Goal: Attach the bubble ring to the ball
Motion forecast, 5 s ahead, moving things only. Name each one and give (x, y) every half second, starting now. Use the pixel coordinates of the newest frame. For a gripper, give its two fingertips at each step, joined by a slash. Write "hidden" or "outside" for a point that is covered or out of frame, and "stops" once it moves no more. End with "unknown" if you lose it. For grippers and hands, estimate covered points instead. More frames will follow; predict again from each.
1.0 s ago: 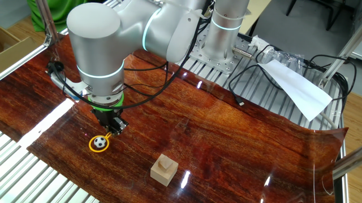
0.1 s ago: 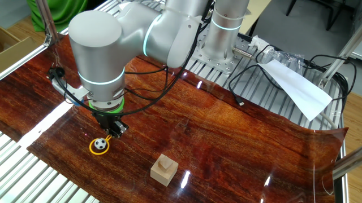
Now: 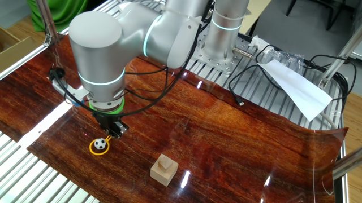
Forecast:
gripper: (114, 136)/(111, 134) (114, 137)/(111, 135) (114, 137)/(111, 135) (116, 139)/(109, 132) (118, 138)/(106, 128) (117, 132)/(107, 124) (125, 130)/(116, 123) (137, 127)/(130, 122) (142, 121)/(142, 121) (148, 118)/(148, 118) (149, 114)/(149, 114)

